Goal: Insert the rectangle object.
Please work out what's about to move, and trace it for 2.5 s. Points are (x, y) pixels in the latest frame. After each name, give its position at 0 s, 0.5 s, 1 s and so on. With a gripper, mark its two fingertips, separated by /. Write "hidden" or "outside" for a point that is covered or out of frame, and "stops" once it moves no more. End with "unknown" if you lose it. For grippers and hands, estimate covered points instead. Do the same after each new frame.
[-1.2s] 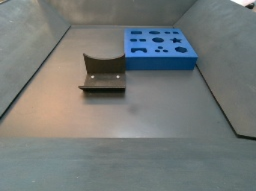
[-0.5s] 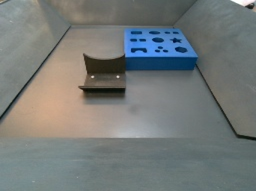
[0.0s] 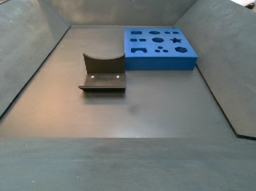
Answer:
light blue rectangular block: hidden (135, 1) (137, 7) (138, 16) (138, 20) (137, 22)
robot gripper: outside outside (130, 6)/(145, 5) (131, 15)/(145, 14) (131, 19)/(145, 18) (130, 21)/(144, 21)

